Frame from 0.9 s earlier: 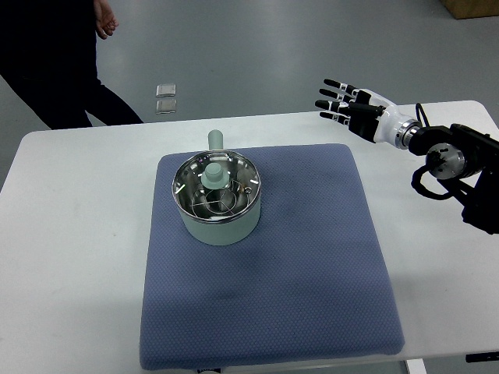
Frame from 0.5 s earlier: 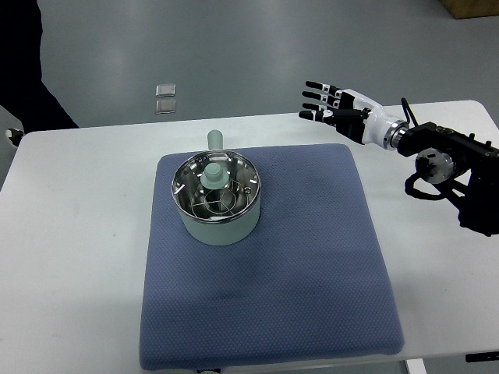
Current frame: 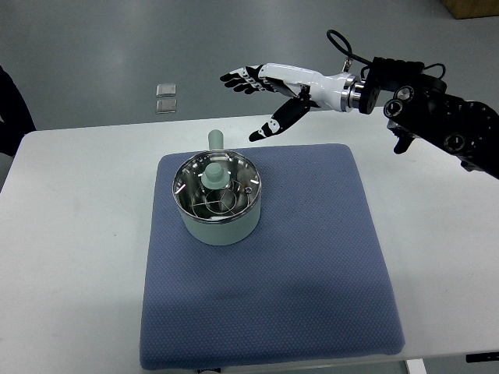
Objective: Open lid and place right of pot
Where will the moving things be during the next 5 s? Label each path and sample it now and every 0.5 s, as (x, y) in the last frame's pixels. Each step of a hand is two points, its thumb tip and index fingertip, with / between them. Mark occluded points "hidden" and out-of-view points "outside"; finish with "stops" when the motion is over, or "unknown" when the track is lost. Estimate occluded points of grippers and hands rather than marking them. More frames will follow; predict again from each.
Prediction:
glass lid with green knob: (216, 185) (216, 185) (216, 185) (216, 185) (216, 185) (216, 185) (217, 183) (222, 173) (238, 164) (268, 158) (301, 175)
right robot hand: (250, 139)/(221, 79) (246, 155)/(198, 117) (245, 169)/(185, 148) (244, 177)/(189, 157) (238, 176)/(189, 163) (229, 177)/(197, 171) (225, 175)/(202, 173) (229, 163)/(207, 161) (246, 153)/(224, 151) (276, 147)/(254, 144) (310, 160)/(280, 142)

